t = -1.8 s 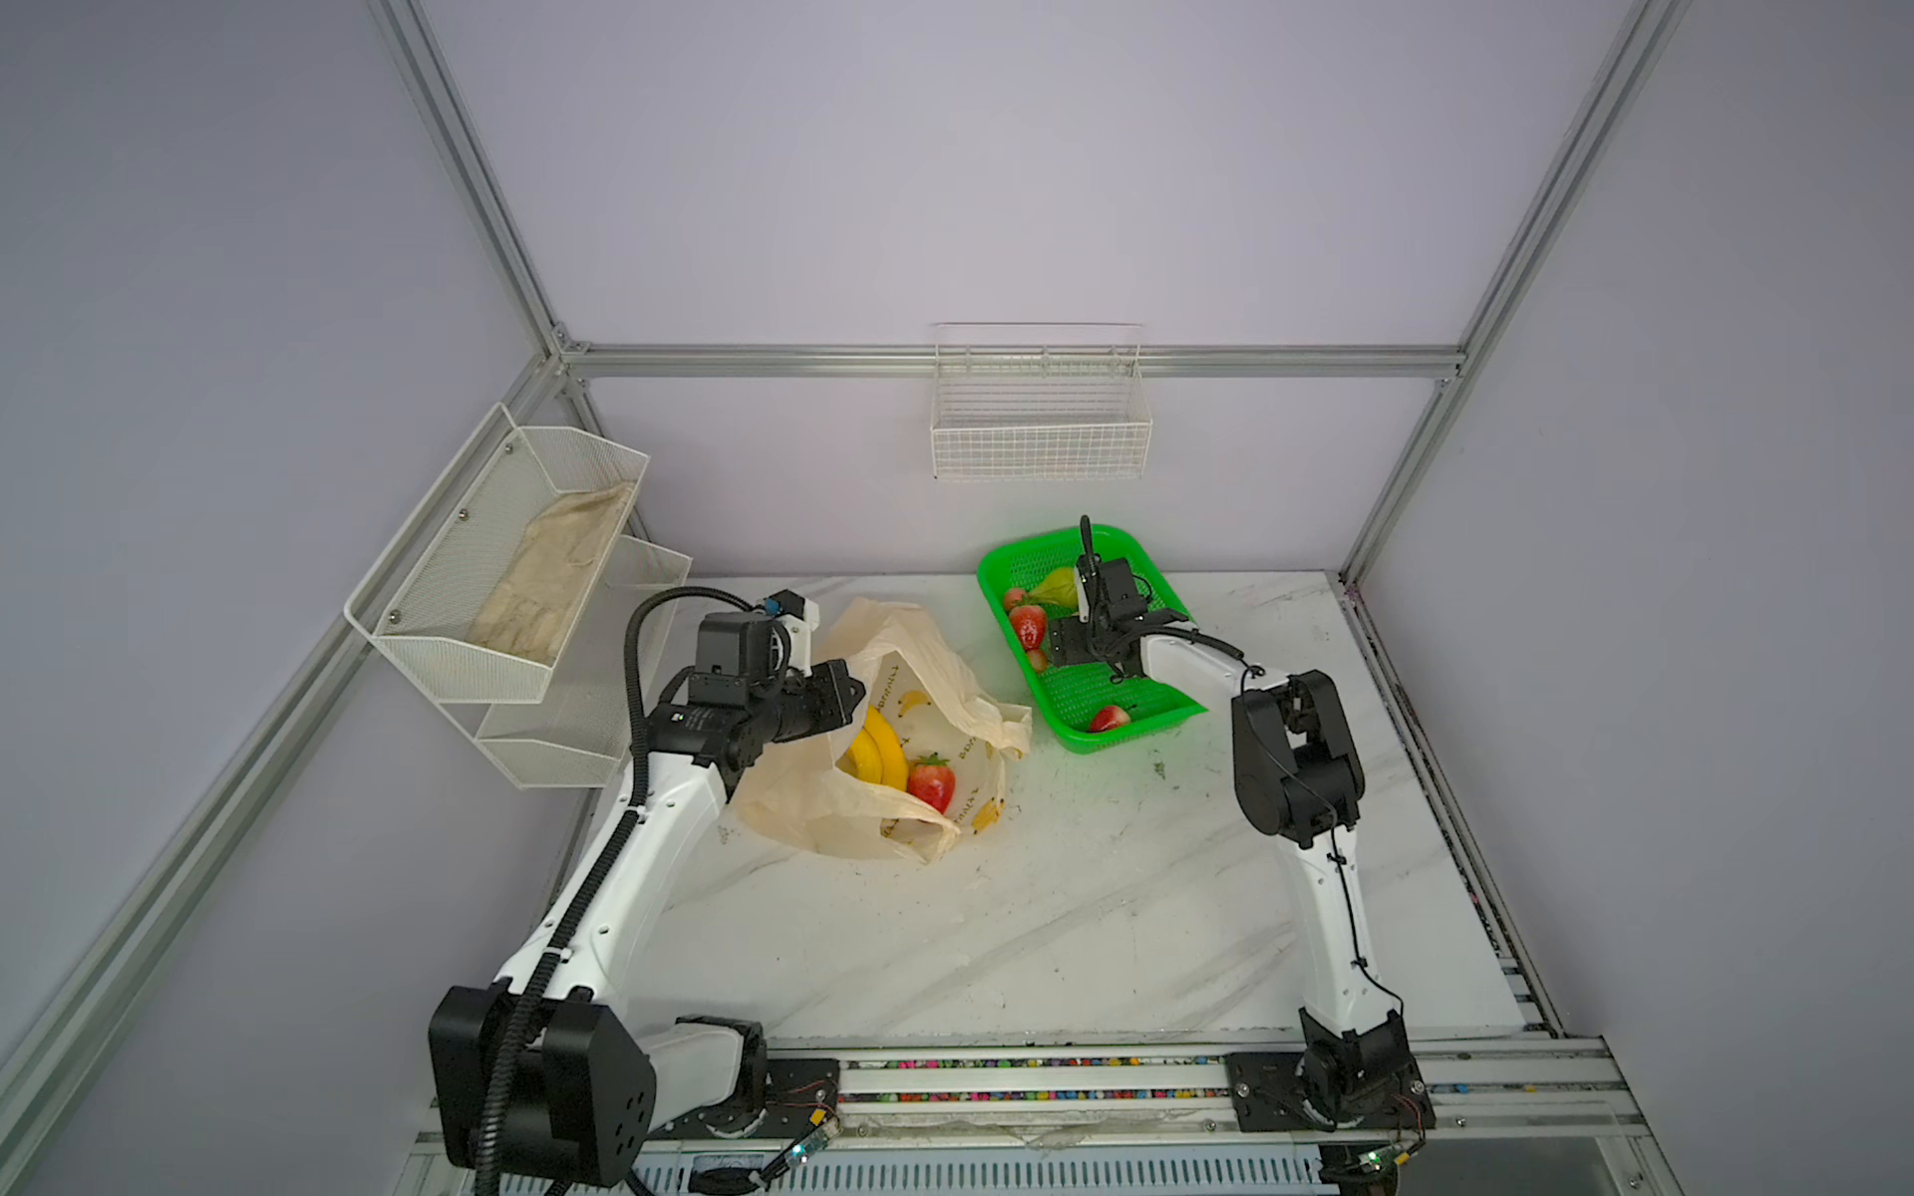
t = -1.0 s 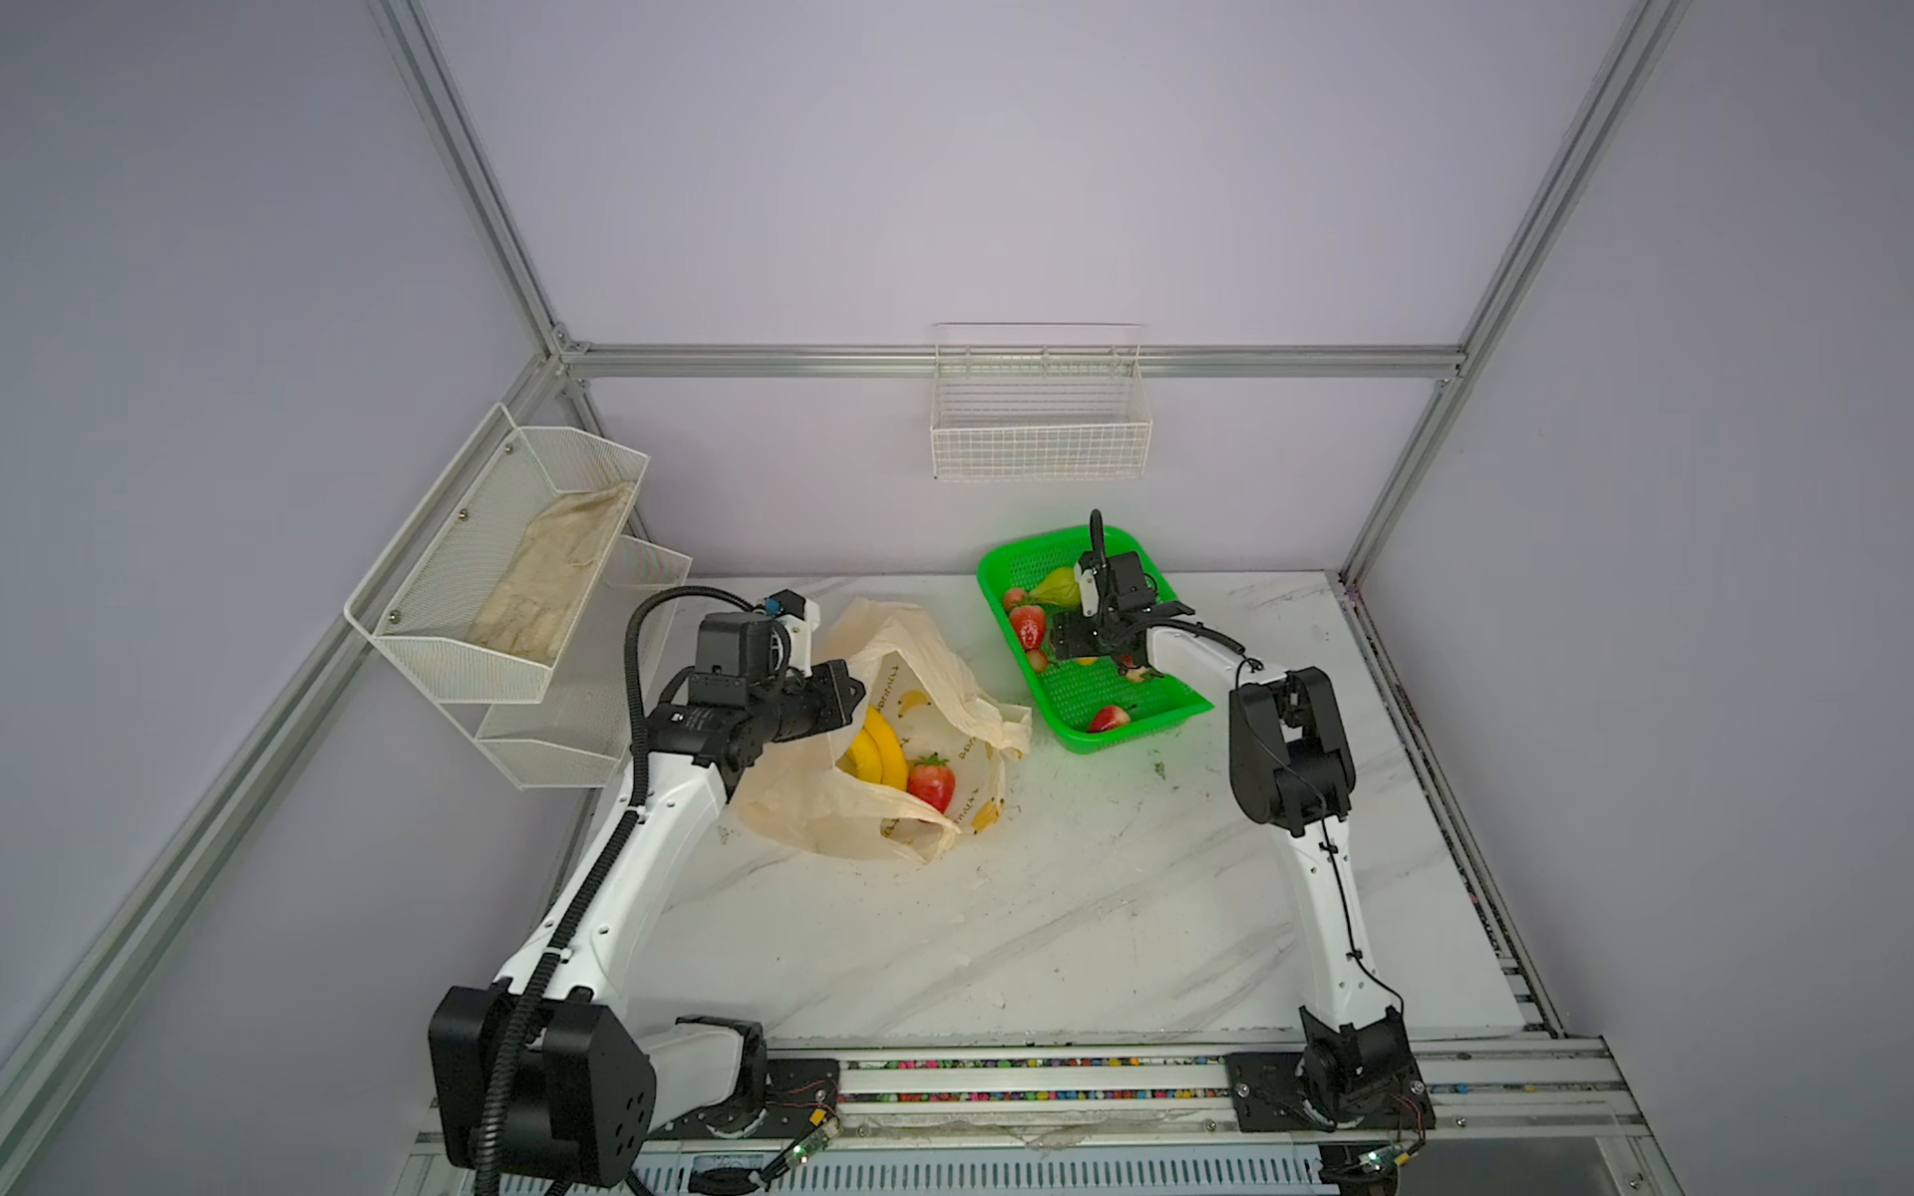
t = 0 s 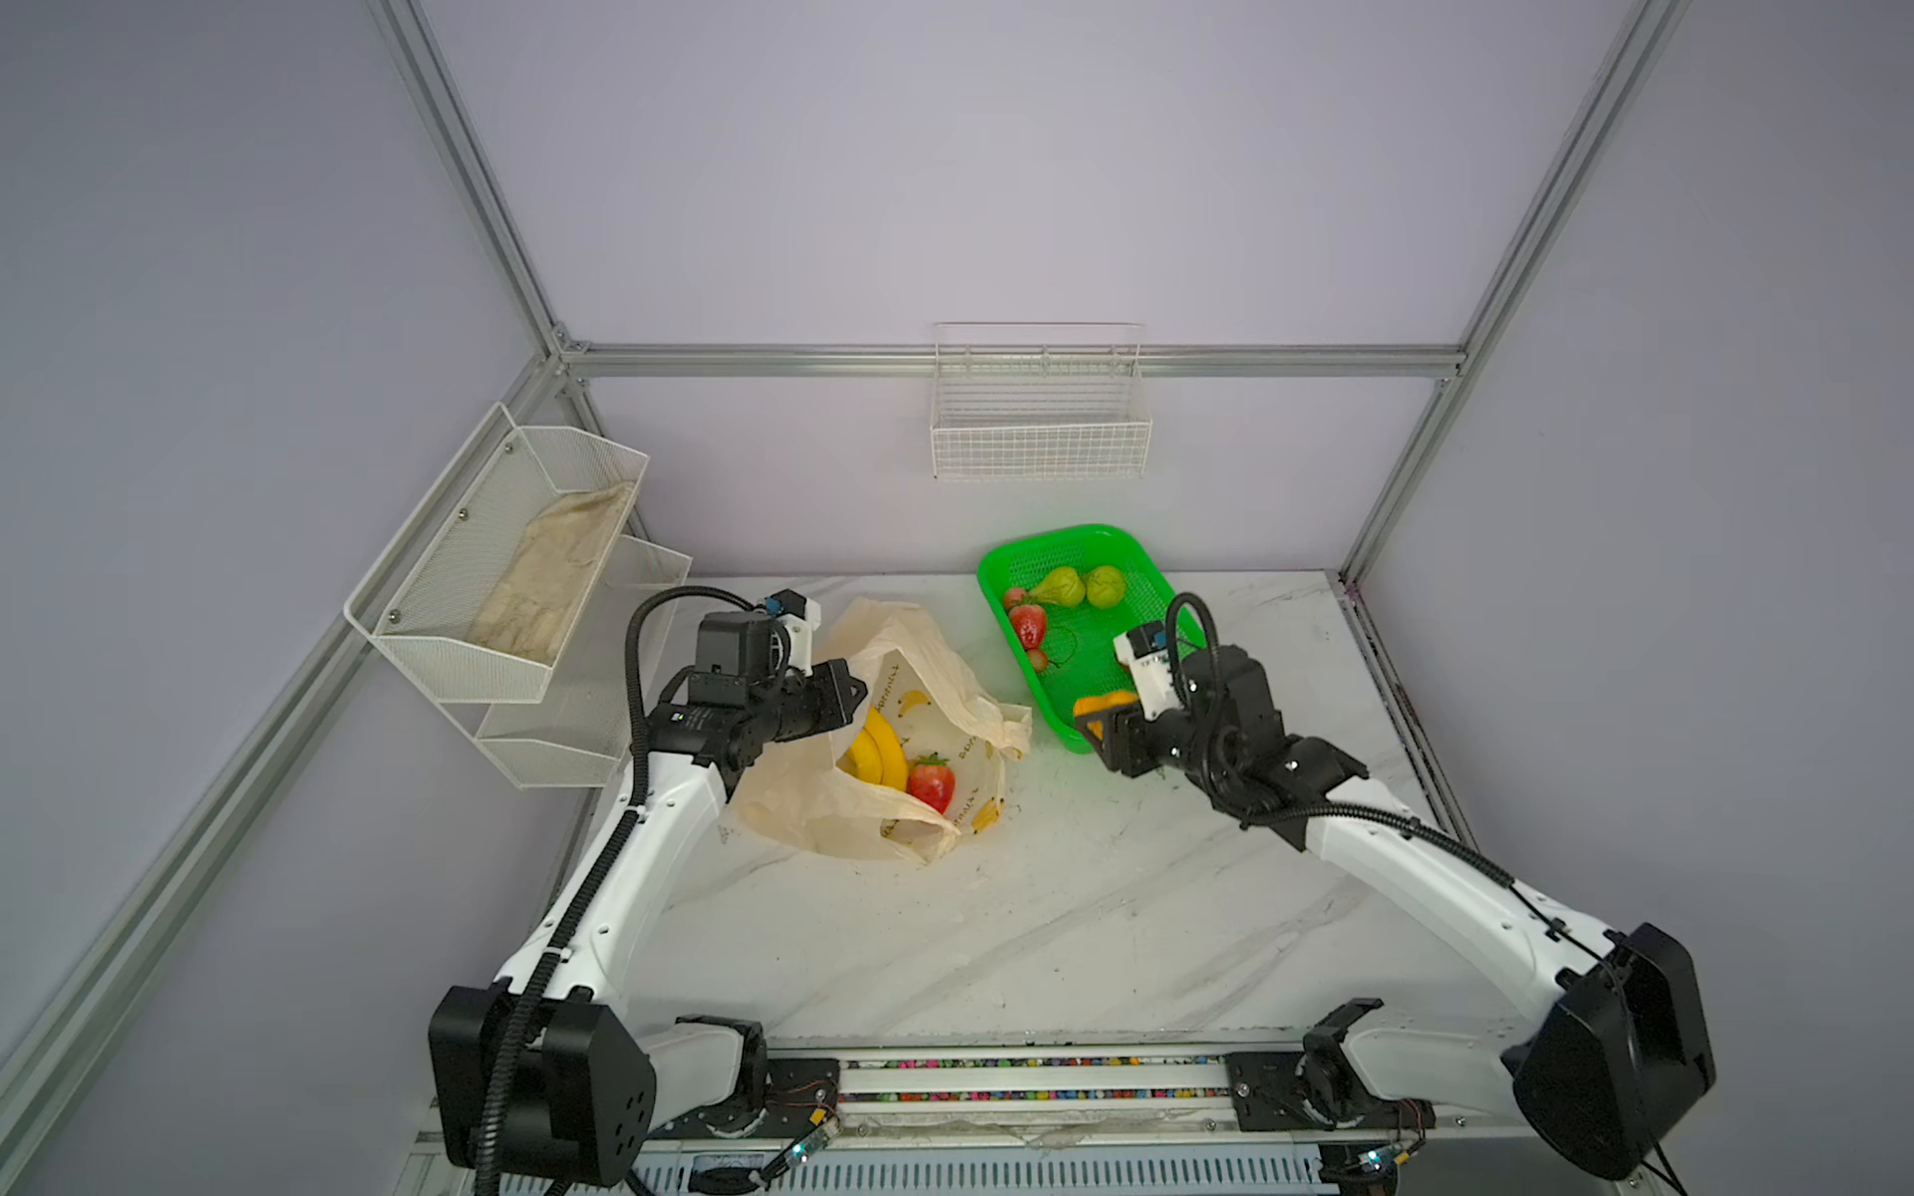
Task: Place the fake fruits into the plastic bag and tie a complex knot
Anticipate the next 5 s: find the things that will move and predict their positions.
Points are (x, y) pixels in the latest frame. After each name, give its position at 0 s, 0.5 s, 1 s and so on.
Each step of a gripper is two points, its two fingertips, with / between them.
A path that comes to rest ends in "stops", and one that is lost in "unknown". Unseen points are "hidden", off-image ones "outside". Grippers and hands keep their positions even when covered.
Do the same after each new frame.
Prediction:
orange fake fruit: (1104, 712) (991, 781) (921, 750) (907, 731) (919, 756) (936, 789) (934, 781) (918, 771) (908, 768) stops
large round red fake fruit: (930, 783) (930, 783) hidden hidden hidden (912, 837) stops
robot's left gripper: (864, 689)/(865, 689) (868, 690)/(869, 689) (876, 692)/(877, 691) (877, 692)/(878, 692) (872, 691)/(873, 691) (867, 690)/(868, 689) (843, 684)/(844, 684) (827, 671)/(828, 670) stops
robot's right gripper: (1080, 720)/(1114, 708) (957, 827)/(985, 805) (893, 740)/(928, 732) (872, 736)/(929, 725) (906, 734)/(961, 710) (1020, 788)/(1055, 761) (1077, 757)/(1117, 743) (1076, 672)/(1126, 661) (1080, 709)/(1132, 690) (1084, 716)/(1115, 703) (1087, 669)/(1115, 659)

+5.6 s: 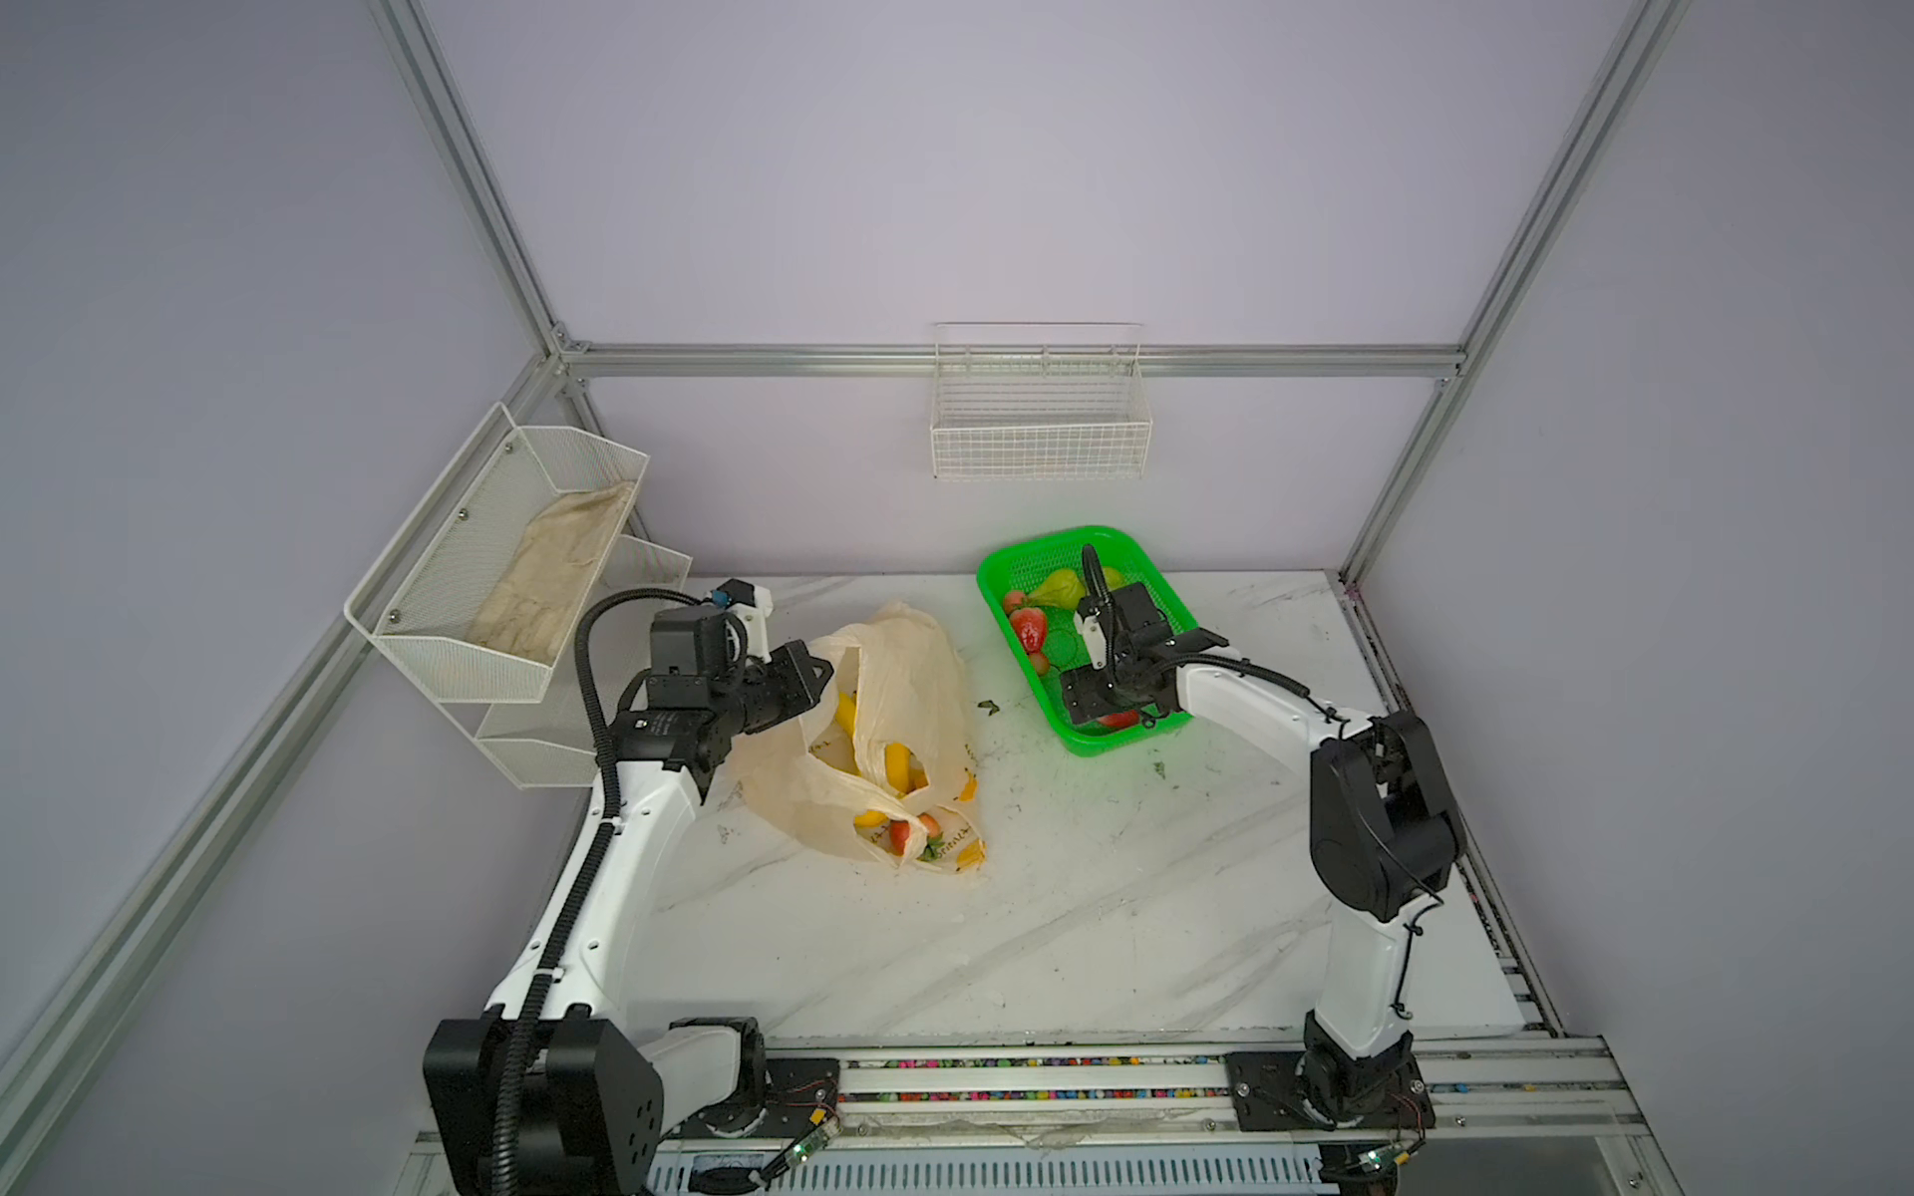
robot's right gripper: (1066, 700)/(1115, 685) (1085, 710)/(1134, 692) (1103, 713)/(1157, 689) (1129, 718)/(1177, 696) (1138, 715)/(1174, 698) (1104, 661)/(1142, 649) (1041, 703)/(1074, 688) (927, 853)/(951, 824) (884, 782)/(913, 759) (855, 799)/(884, 780) (816, 779)/(846, 763)

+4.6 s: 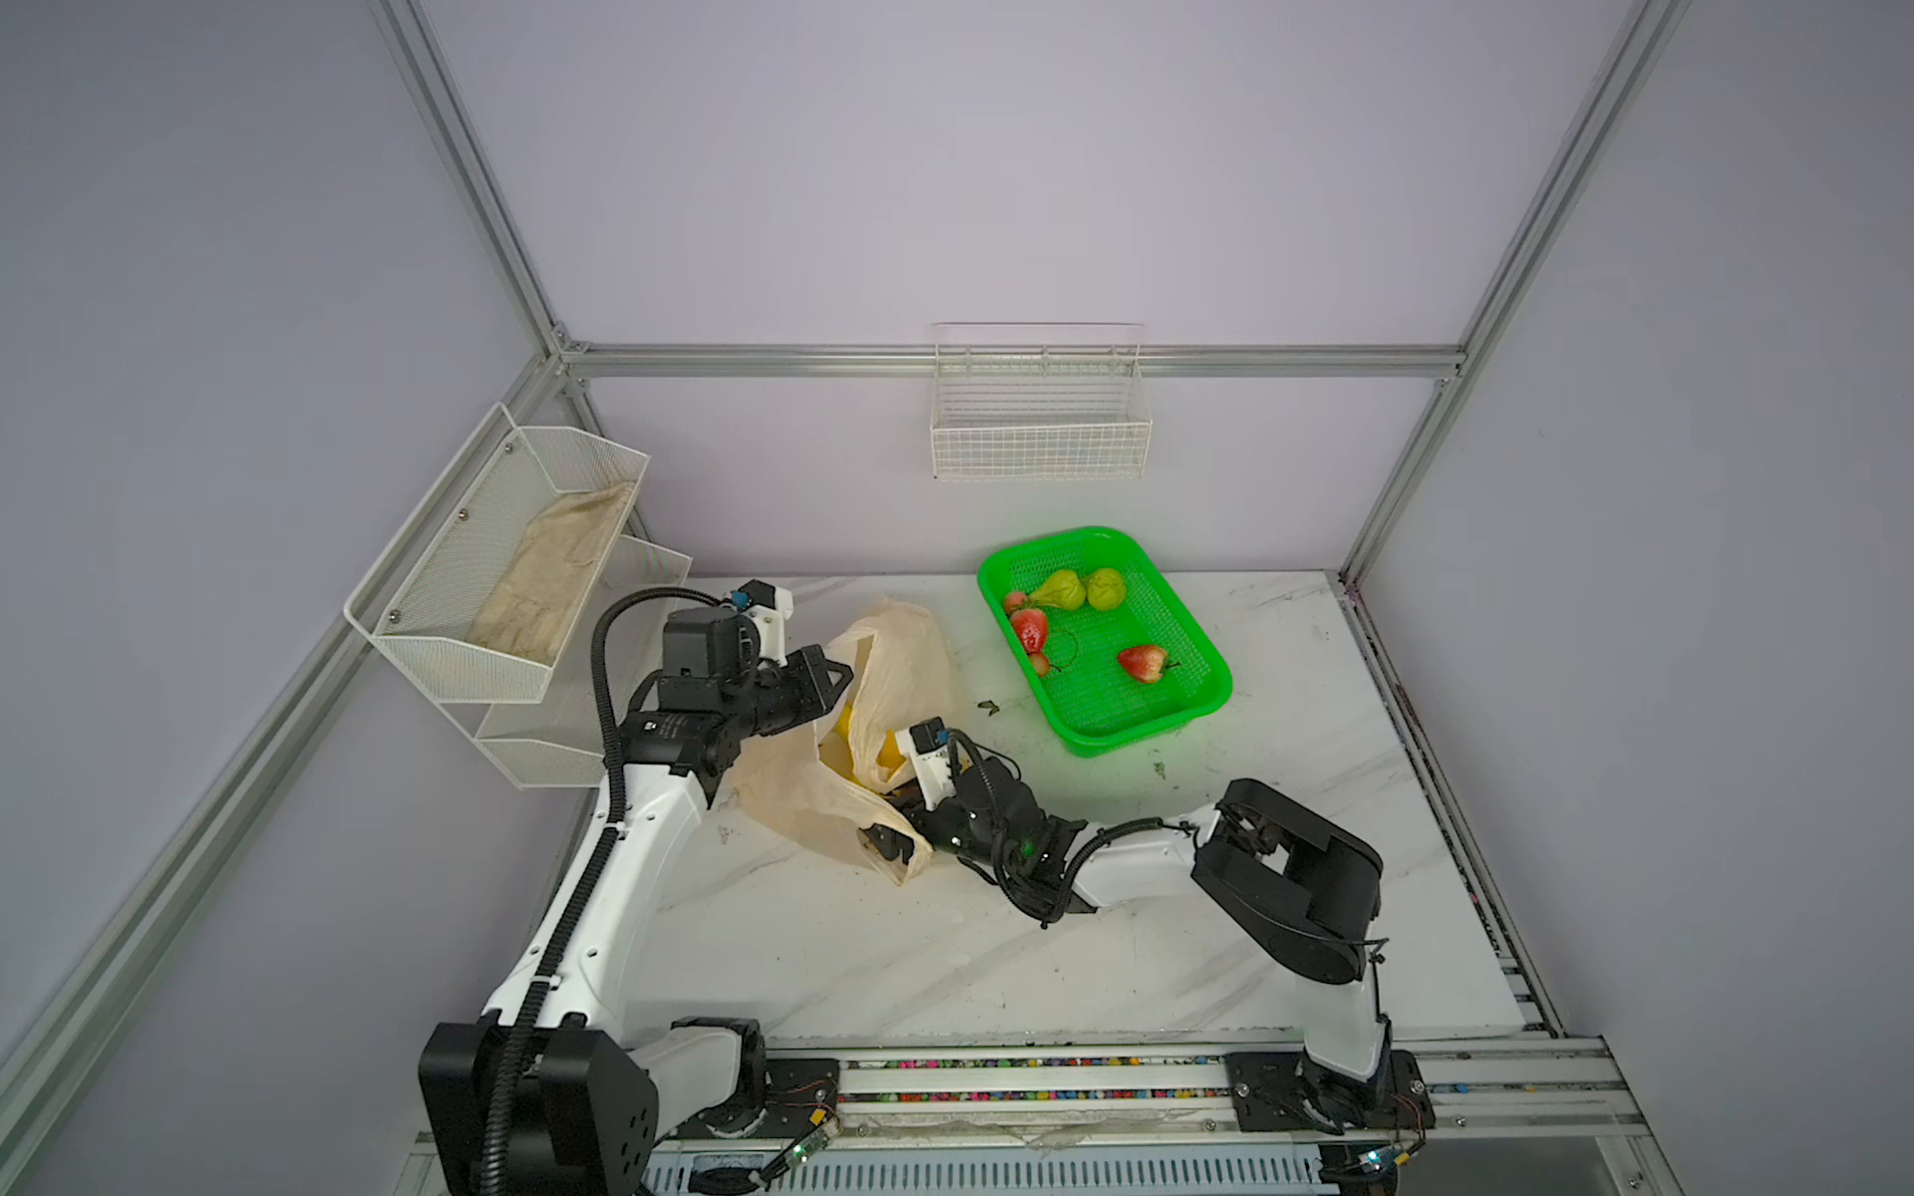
beige plastic bag with banana print: (855, 742) (853, 742) (858, 742) (858, 742) (858, 742) (869, 735) (893, 720) (907, 737) stops
orange fake fruit: (894, 753) hidden hidden (933, 786) (933, 786) (932, 765) (930, 718) (930, 716) (963, 709) stops
yellow fake bananas: (858, 747) (858, 748) (858, 753) (861, 753) (861, 753) (875, 756) (903, 761) (924, 765) stops
robot's right gripper: (851, 807)/(880, 789) (808, 778)/(839, 762) (830, 800)/(874, 768) (934, 840)/(958, 815) (970, 835)/(1002, 818) (962, 818)/(966, 817) (948, 712)/(949, 711) (1011, 734)/(1043, 720) (1118, 646)/(1170, 638) stops

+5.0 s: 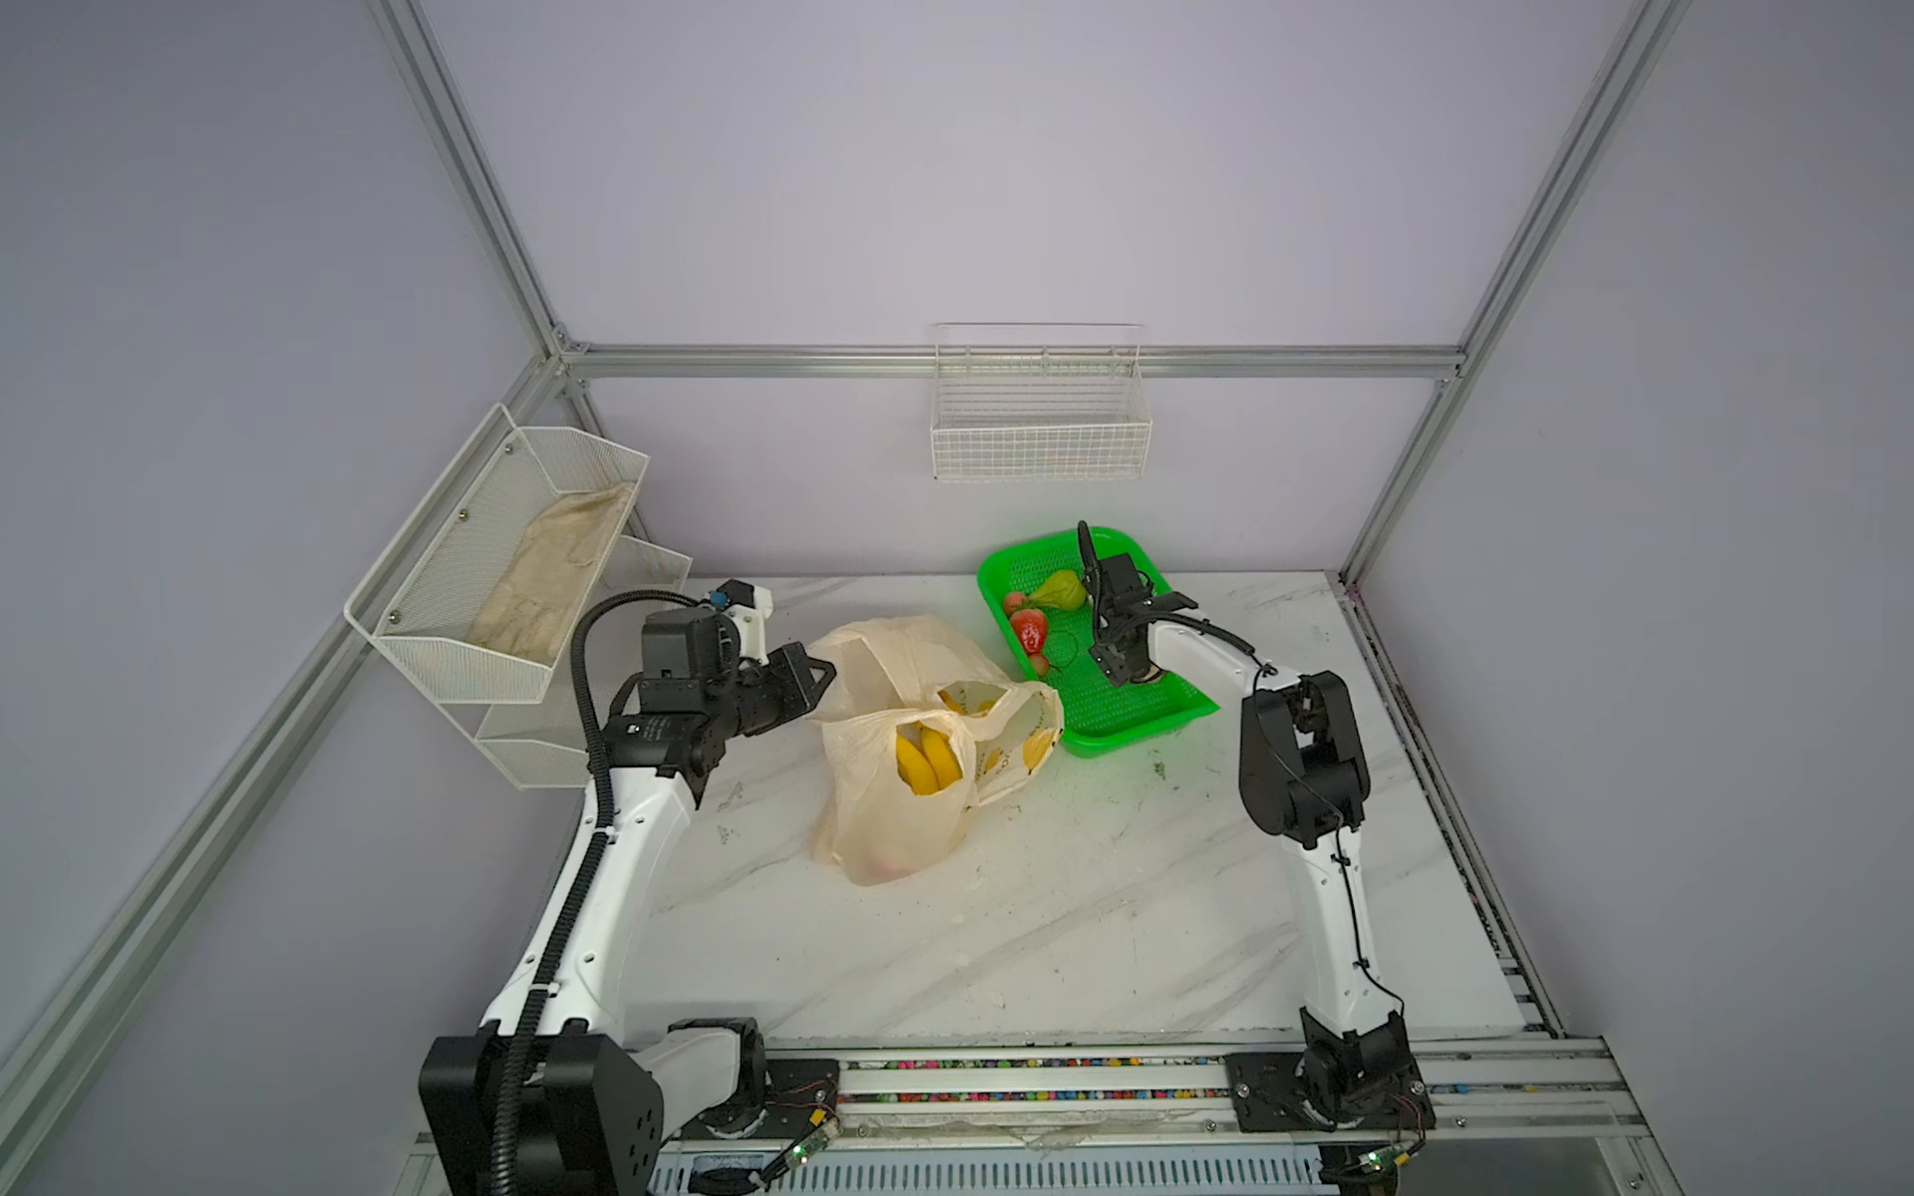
orange fake fruit: (963, 709) (963, 709) (963, 709) (963, 709) (961, 709) (947, 710) (933, 712) hidden (906, 719) (939, 712) (939, 712)
red fake strawberry: (1142, 664) (1142, 665) (1142, 666) hidden (1094, 656) (1026, 728) (963, 750) (925, 779) (924, 801) stops
robot's right gripper: (1123, 660)/(1168, 627) (1127, 674)/(1167, 643) (1127, 675)/(1159, 652) (1108, 665)/(1141, 647) (1117, 654)/(1155, 637) (1005, 760)/(1030, 728) (945, 768)/(967, 734) (886, 801)/(909, 769) (916, 765)/(947, 724) (997, 762)/(1025, 701) (976, 755)/(998, 686)

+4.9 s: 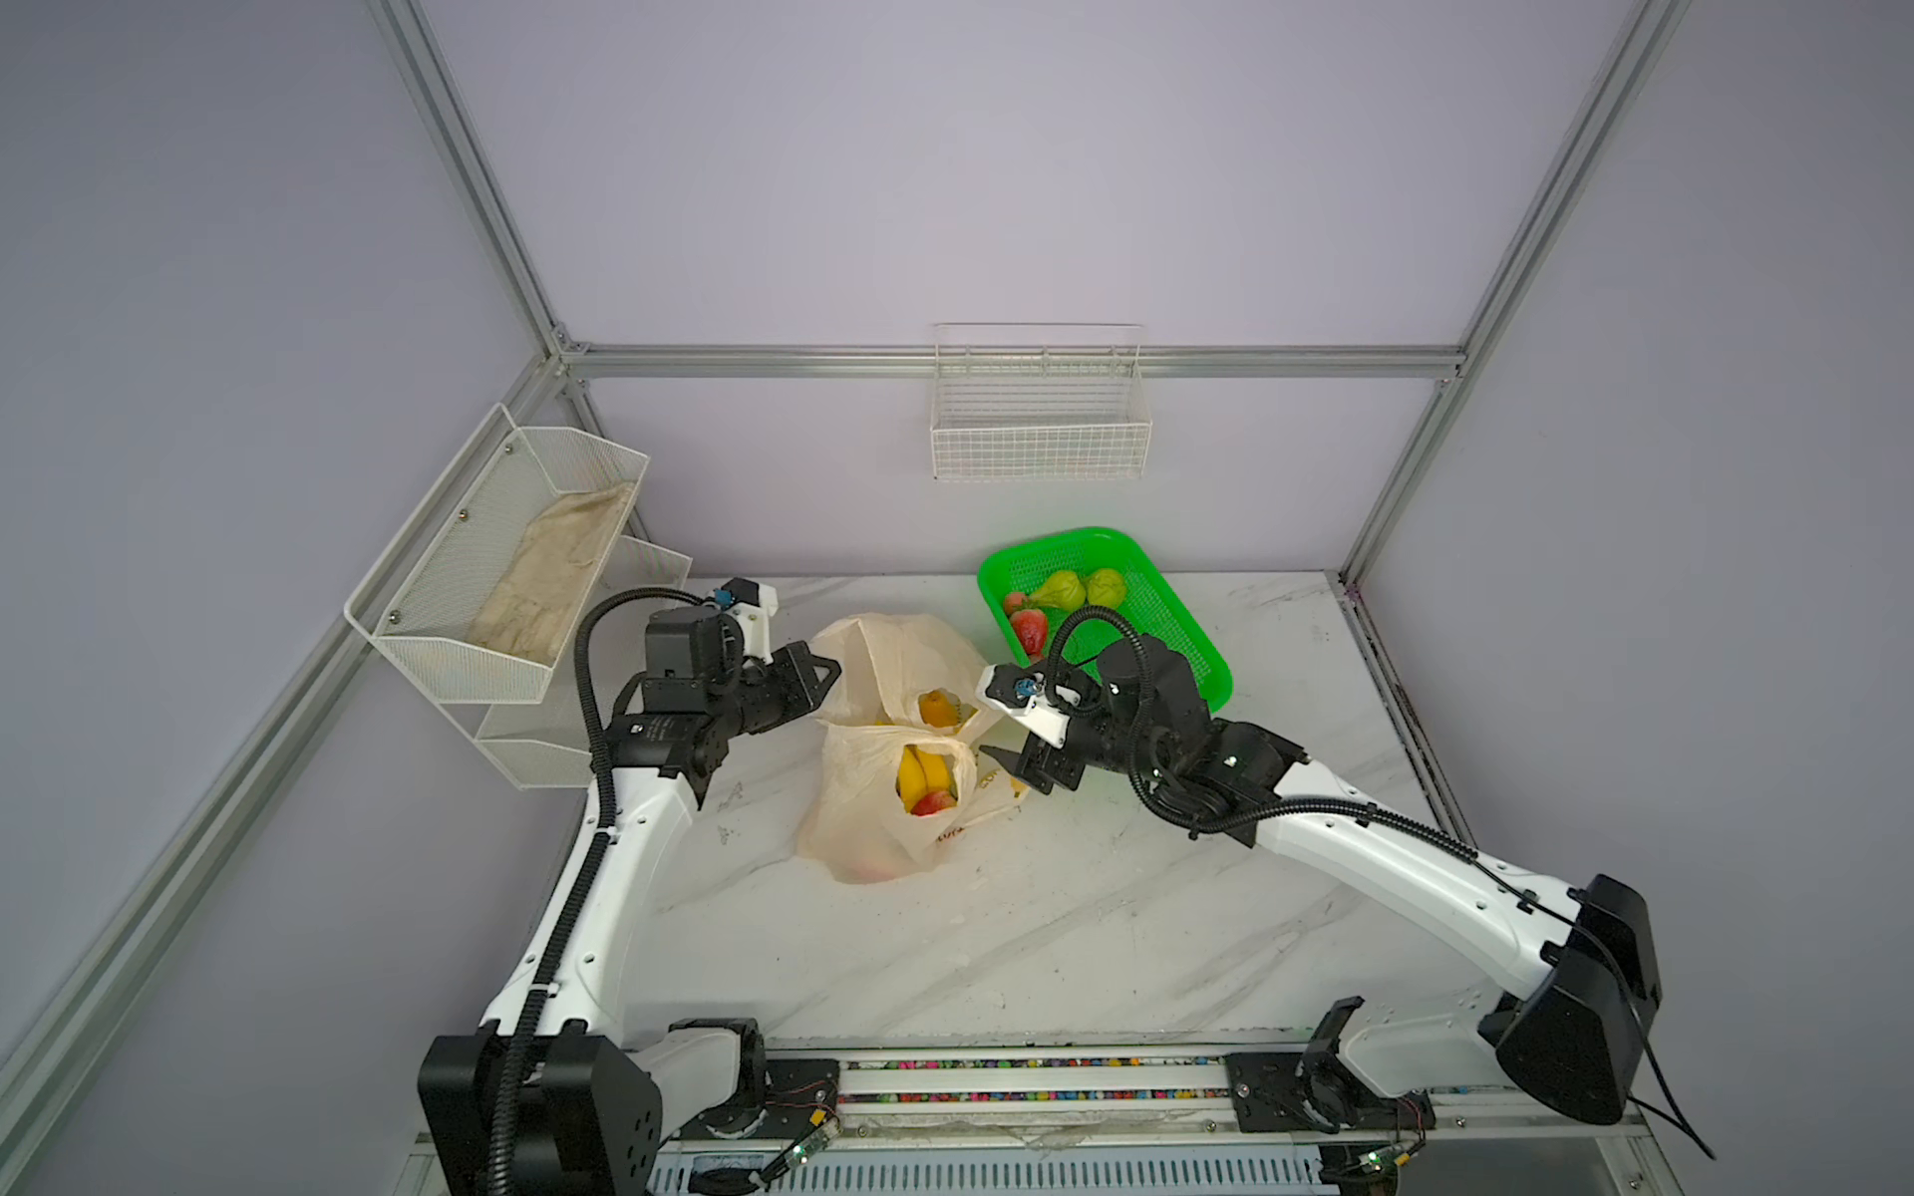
beige plastic bag with banana print: (900, 747) (899, 747) (898, 747) (904, 749) (914, 751) (924, 742) (936, 736) (939, 736) (960, 709) (1017, 732) (1033, 733)
orange fake fruit: (939, 712) (935, 713) (930, 715) hidden (963, 730) (966, 730) (963, 724) (957, 721) (981, 724) hidden hidden
red fake strawberry: (933, 801) (929, 804) (924, 807) (911, 821) (889, 846) (906, 831) hidden hidden hidden hidden hidden
yellow fake bananas: (921, 774) (919, 776) (915, 777) (918, 775) (925, 770) (927, 762) hidden hidden (945, 745) hidden hidden
robot's left gripper: (837, 667)/(838, 667) (837, 667)/(838, 667) (837, 667)/(838, 667) (828, 674)/(849, 664) (759, 664)/(832, 669) (839, 748)/(893, 824) (946, 791)/(979, 860) (1000, 801)/(1017, 835) (919, 702)/(921, 704) (855, 604)/(857, 605) (887, 618)/(888, 618)
robot's right gripper: (982, 747)/(1008, 679) (944, 765)/(956, 702) (915, 756)/(918, 733) (940, 696)/(941, 694) (950, 656)/(951, 655) (940, 637)/(941, 637) (957, 632)/(958, 632) (961, 629)/(962, 629) (1053, 570)/(1054, 569) (1132, 551)/(1133, 550) (1122, 604)/(1123, 603)

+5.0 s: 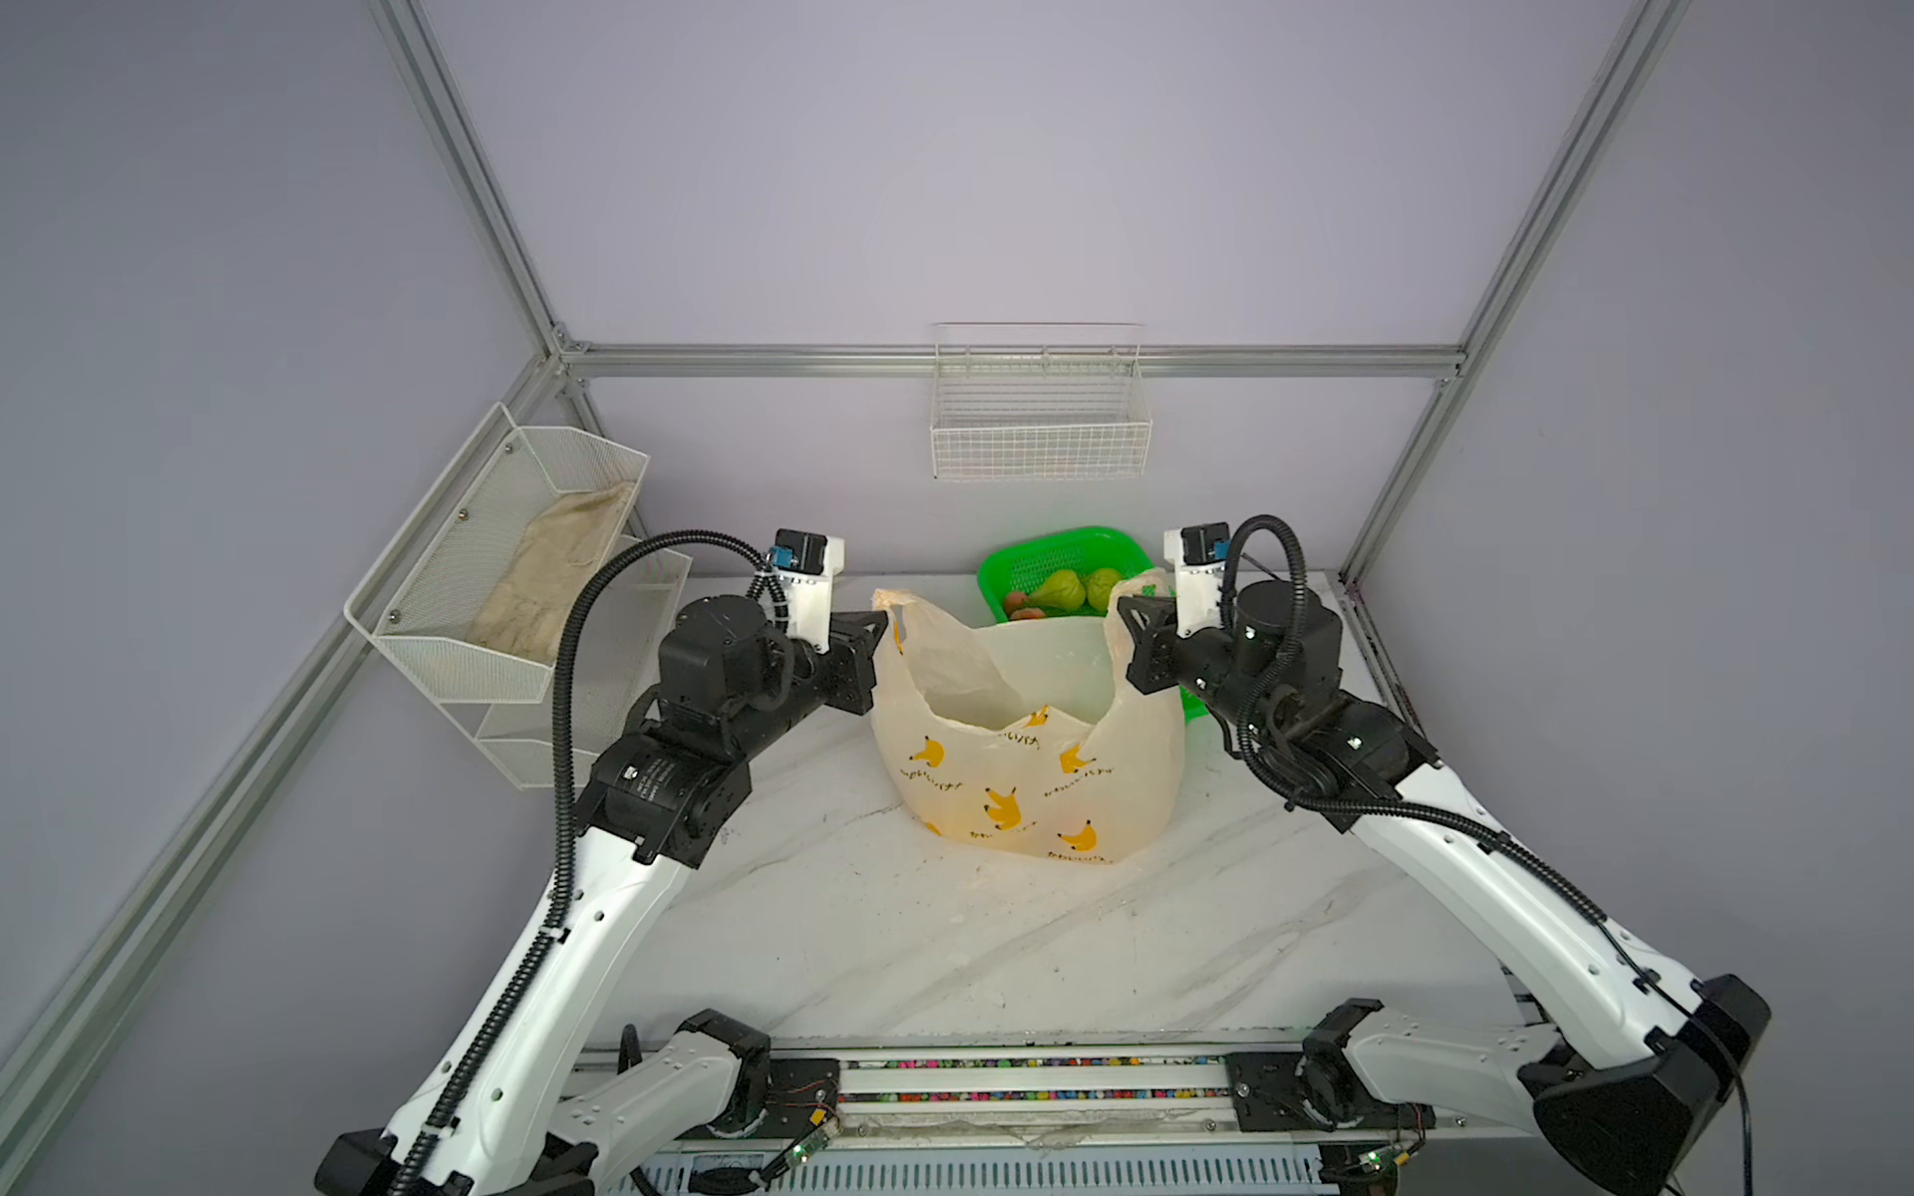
beige plastic bag with banana print: (1032, 733) (1043, 735) (1053, 747) (1055, 747) (1058, 747) (1051, 747) (1043, 750) (1041, 750) (1039, 750) (1025, 755) (1002, 763)
robot's left gripper: (884, 617)/(886, 617) (891, 637)/(893, 637) (899, 645)/(901, 645) (907, 648)/(908, 648) (908, 650)/(909, 650) (914, 649)/(915, 650) (881, 639)/(920, 648) (917, 640)/(960, 665) (946, 620)/(947, 620) (947, 623)/(948, 624) (943, 637)/(944, 636)
robot's right gripper: (1123, 601)/(1125, 600) (1156, 576)/(1158, 575) (1124, 588)/(1184, 570) (1014, 617)/(1085, 556) (931, 711)/(965, 634) (909, 742)/(923, 679) (923, 722)/(924, 720) (923, 728)/(924, 727) (903, 745)/(940, 684) (864, 715)/(907, 683) (904, 725)/(918, 717)

